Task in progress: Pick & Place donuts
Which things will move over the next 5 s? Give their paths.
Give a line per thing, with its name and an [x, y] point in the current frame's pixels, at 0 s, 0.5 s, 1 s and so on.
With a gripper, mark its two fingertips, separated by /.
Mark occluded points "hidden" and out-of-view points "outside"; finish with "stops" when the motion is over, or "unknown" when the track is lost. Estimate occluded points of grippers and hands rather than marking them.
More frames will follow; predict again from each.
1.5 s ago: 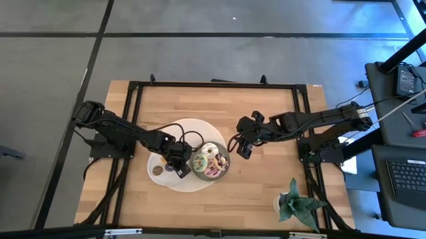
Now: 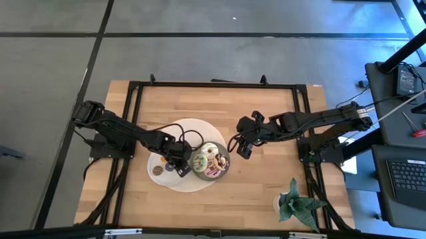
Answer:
robot's left gripper: [183, 165]/[185, 168] [181, 163]/[184, 167] [177, 158]/[181, 163] [175, 156]/[179, 160] [176, 148]/[180, 153] [179, 134]/[181, 140] [170, 131]/[169, 137] [165, 126]/[163, 132] [168, 124]/[167, 129] stops
robot's right gripper: [235, 138]/[238, 132] [235, 138]/[238, 132] [235, 138]/[238, 132] [235, 138]/[238, 132] [237, 141]/[239, 134] [249, 140]/[251, 135] [256, 136]/[256, 130] [262, 132]/[263, 128] [263, 131]/[264, 127] [266, 128]/[267, 123] [269, 132]/[269, 126]

